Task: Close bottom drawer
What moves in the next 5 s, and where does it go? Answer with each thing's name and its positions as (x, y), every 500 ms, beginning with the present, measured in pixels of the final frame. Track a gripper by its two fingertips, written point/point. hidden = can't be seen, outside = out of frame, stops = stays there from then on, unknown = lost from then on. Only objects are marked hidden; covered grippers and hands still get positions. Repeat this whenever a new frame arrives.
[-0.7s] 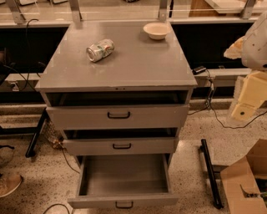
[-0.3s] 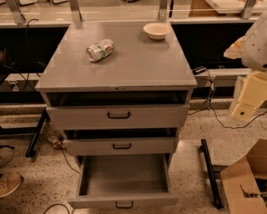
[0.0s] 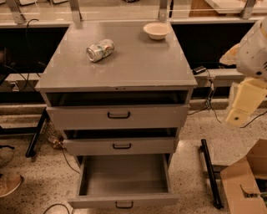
robot gripper with yellow fingers: (231, 129)/(225, 123) (205, 149)/(203, 141) (190, 169)/(188, 160) (179, 188)/(178, 179) (169, 206)/(168, 198) (163, 210)/(163, 201) (162, 212)/(162, 204) (162, 212)/(162, 207) (162, 212)/(162, 210) (164, 212)/(163, 208) (162, 210)/(161, 204)

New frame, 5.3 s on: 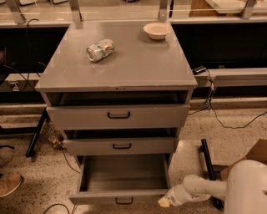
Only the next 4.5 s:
gray drawer with black handle: (123, 180) (124, 179) (124, 175) (123, 170) (123, 168) (123, 168) (123, 166) (123, 165) (123, 162) (123, 162)
robot gripper with yellow fingers: (160, 206)/(159, 201) (159, 205)/(157, 200) (157, 200)/(155, 195) (153, 193)/(151, 188) (151, 189)/(148, 183) (151, 186)/(149, 181) (151, 181)/(149, 176) (148, 177)/(147, 172) (146, 172)/(144, 168) (147, 172)/(145, 167)

